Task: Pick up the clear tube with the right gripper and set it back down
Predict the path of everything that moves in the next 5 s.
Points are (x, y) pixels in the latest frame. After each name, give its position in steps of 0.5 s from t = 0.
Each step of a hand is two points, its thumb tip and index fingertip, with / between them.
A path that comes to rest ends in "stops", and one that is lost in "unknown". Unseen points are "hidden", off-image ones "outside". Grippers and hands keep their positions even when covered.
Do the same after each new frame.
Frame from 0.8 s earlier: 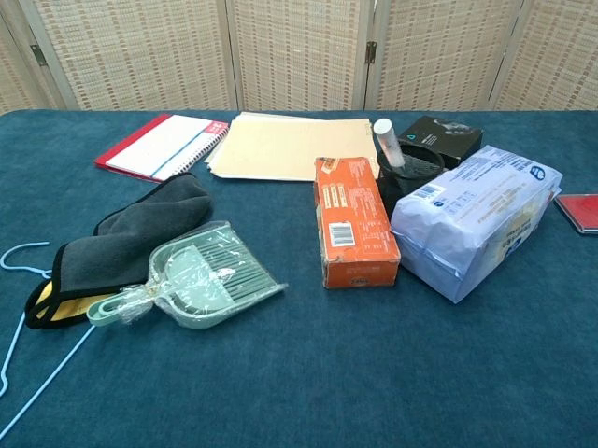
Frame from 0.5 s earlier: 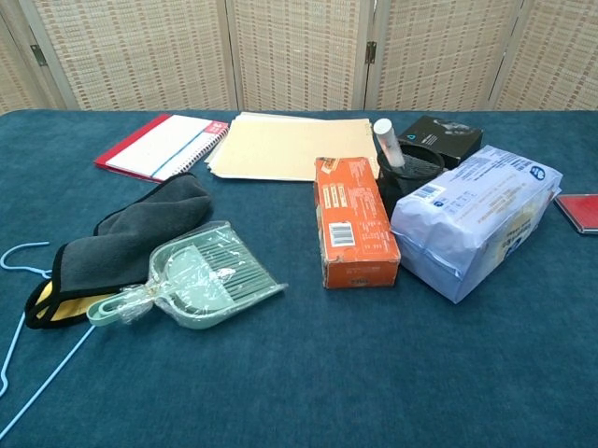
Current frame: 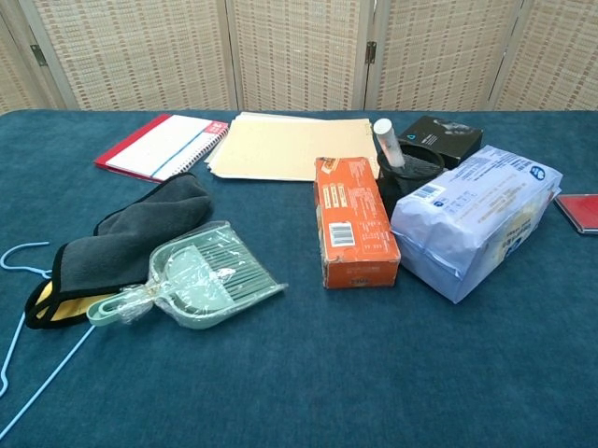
clear tube with white cap: (397, 165) (397, 165) (397, 165) (397, 165) (398, 162) (437, 104) (491, 41) (536, 32) (529, 15) (534, 34) (539, 31)
five-fingered robot hand: outside (483, 143)/(458, 93) (401, 164)/(390, 127) (396, 170)/(393, 132) (394, 164)/(392, 131) (440, 97)/(435, 77) (501, 26)/(492, 17) (544, 22)/(535, 11) (541, 5)/(530, 3) (543, 26)/(532, 19) (548, 27)/(537, 20)

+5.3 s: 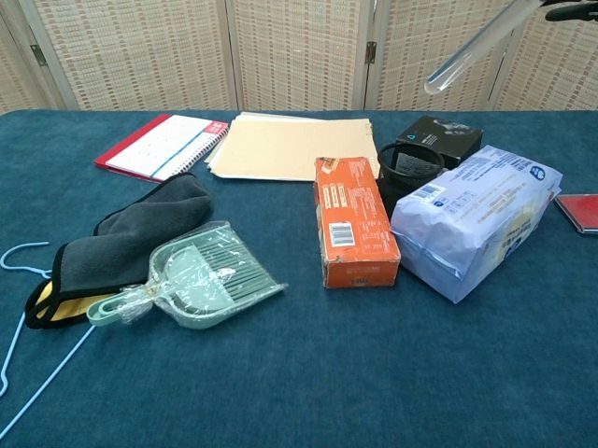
clear tube with white cap: (538, 0) (545, 32) (530, 29) (528, 3) (537, 21) (488, 44) (459, 78) (433, 122) (434, 147) (440, 153) (441, 154)
five-fingered robot hand: (551, 0)/(538, 0) (553, 22)/(542, 10) (542, 22)/(529, 15) (540, 1)/(528, 0) (547, 11)/(537, 4) (498, 33)/(488, 26) (464, 69)/(456, 61) (436, 112)/(430, 104) (450, 125)/(442, 94) (474, 114)/(463, 51) outside

